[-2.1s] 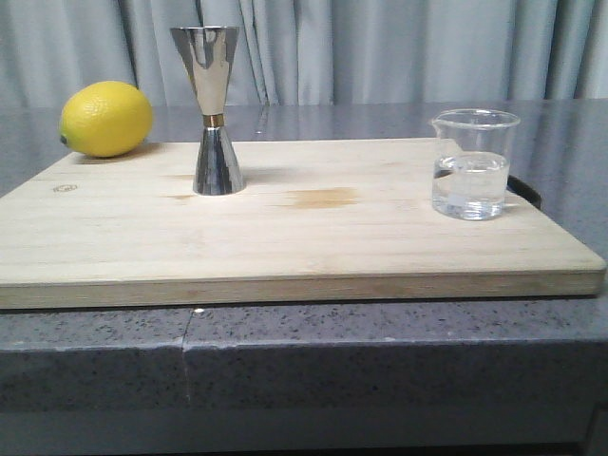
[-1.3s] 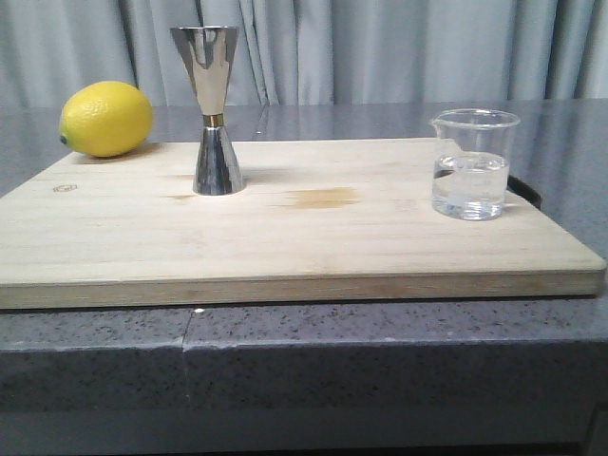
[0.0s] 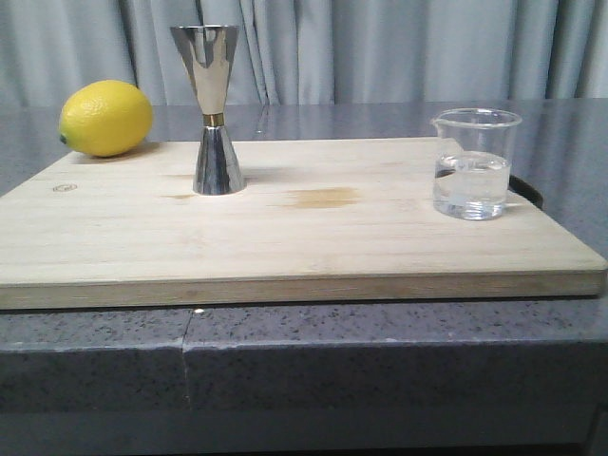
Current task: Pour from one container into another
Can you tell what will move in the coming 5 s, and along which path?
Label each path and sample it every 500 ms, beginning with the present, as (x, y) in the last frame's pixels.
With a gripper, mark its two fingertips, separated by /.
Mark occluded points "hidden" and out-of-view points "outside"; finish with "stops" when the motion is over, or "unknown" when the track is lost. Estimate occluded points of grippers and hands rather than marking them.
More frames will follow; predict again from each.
steel double-cone jigger: (210, 110) (210, 110) (210, 110) (210, 110) (210, 110) (210, 110) (210, 110) (210, 108) (217, 68) (229, 2) (228, 0)
robot's left gripper: outside outside outside (38, 91)/(85, 93) (148, 118)/(182, 122) (195, 112)/(225, 112) (222, 131)/(249, 129) (229, 136)/(242, 135) (240, 126)/(248, 125) (249, 10)/(255, 5) outside
robot's right gripper: outside outside outside outside outside outside outside outside outside (589, 140)/outside (497, 159)/(553, 144)

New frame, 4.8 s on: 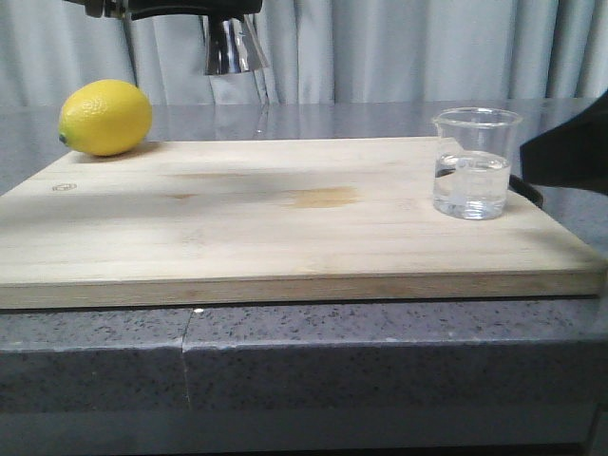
steel double-cone jigger: (228, 0) (228, 0) (228, 0) (227, 0) (227, 1) (228, 2) (238, 2) (245, 2) stops
small glass beaker: (473, 164) (473, 164) (473, 164) (468, 141) (464, 122) hidden hidden hidden hidden hidden hidden
robot's left gripper: outside outside outside (247, 4)/outside (247, 8)/(252, 3) (250, 15)/(254, 11) (266, 12)/(269, 6) (276, 13)/(278, 7) stops
robot's right gripper: (543, 152)/(602, 143) (462, 161)/(516, 146) (436, 171)/(488, 155) (433, 171)/(474, 158) (411, 63)/(454, 51) outside outside outside outside outside outside

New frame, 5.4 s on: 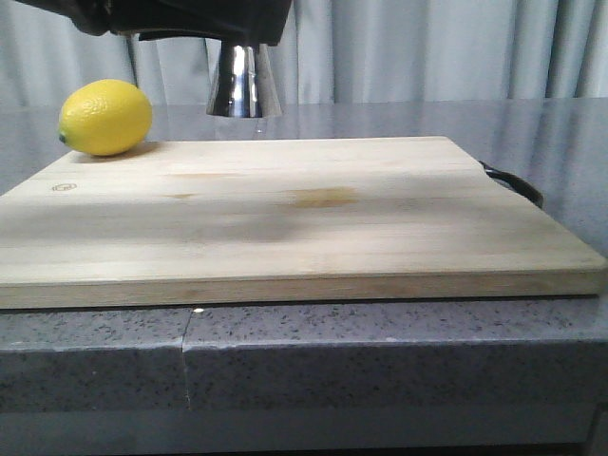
small glass beaker: hidden hidden hidden hidden hidden hidden hidden hidden (420, 40) (402, 113) (387, 130)
robot's left gripper: (275, 19)/(276, 13) (273, 25)/(274, 19) (273, 26)/(273, 21) (274, 24)/(274, 19) (274, 24)/(274, 18) (274, 24)/(274, 18) (274, 24)/(274, 18) (274, 24)/(274, 18) (272, 29)/(273, 24) (272, 30)/(272, 26) (271, 33)/(272, 29)
robot's right gripper: outside outside outside outside outside outside outside outside (391, 2)/outside (373, 129)/(397, 120) (359, 142)/(382, 130)

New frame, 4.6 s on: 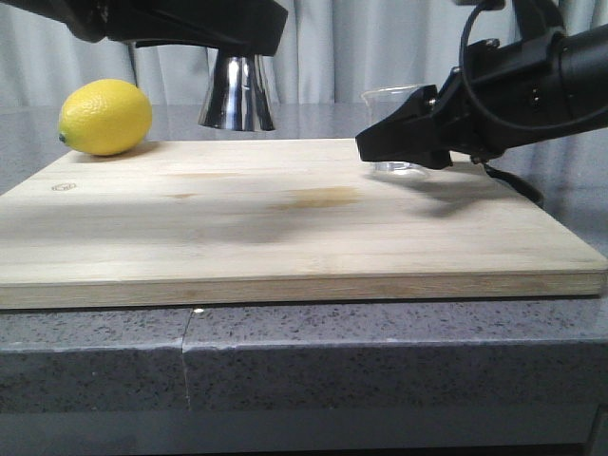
steel double-cone jigger: (240, 13) (240, 16) (239, 17) (238, 17) (230, 17) (219, 16) (199, 19) (160, 63) (152, 109) stops
small glass beaker: (397, 131) (384, 130) stops
robot's left gripper: (272, 31)/(272, 26) (271, 34)/(272, 30) (270, 36)/(271, 32) (270, 36)/(271, 32) (270, 37)/(271, 34) (268, 42)/(269, 41) (228, 33)/(231, 32) (188, 74)/(191, 74) (180, 119)/(183, 121) (184, 130)/(188, 131) (185, 130)/(189, 131)
robot's right gripper: (370, 139)/(393, 128) (358, 143)/(380, 132) (356, 143)/(379, 132) (356, 153)/(382, 139) (339, 118)/(380, 107) outside outside stops

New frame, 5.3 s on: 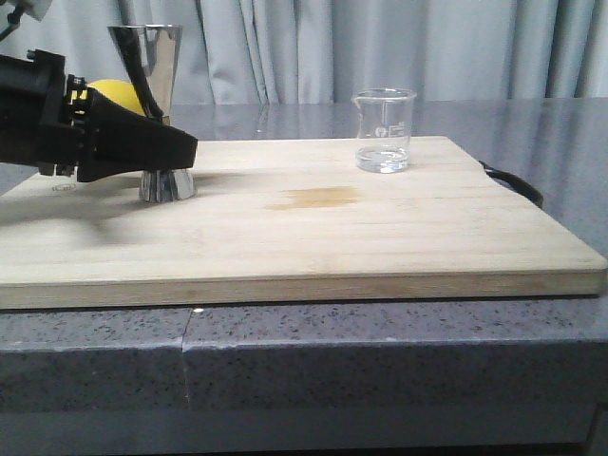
robot's left gripper: (183, 144)/(189, 147) (180, 143)/(192, 150) (110, 149)/(118, 151) (43, 72)/(55, 45) outside outside outside outside outside outside outside

